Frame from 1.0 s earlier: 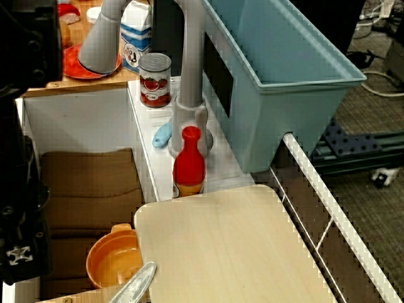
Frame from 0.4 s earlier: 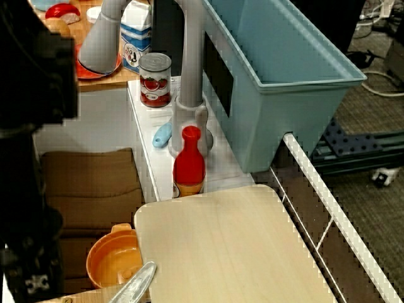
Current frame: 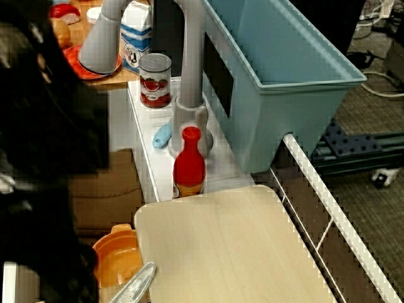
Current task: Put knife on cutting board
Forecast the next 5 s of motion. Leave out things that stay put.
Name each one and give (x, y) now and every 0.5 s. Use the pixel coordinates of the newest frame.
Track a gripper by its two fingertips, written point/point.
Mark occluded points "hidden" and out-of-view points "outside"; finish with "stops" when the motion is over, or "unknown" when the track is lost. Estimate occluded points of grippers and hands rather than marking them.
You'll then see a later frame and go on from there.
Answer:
toy knife with blue handle: (122, 298) (122, 298) (122, 298) (122, 298) (122, 298) (112, 299) (88, 292) (95, 263) (155, 265) (214, 266) (191, 280)
black robot gripper: (60, 297)/(82, 302) outside outside outside outside outside (68, 302)/(78, 302) (82, 269)/(94, 285) (139, 270)/(151, 287) (196, 272)/(208, 290) (168, 290)/(182, 302)

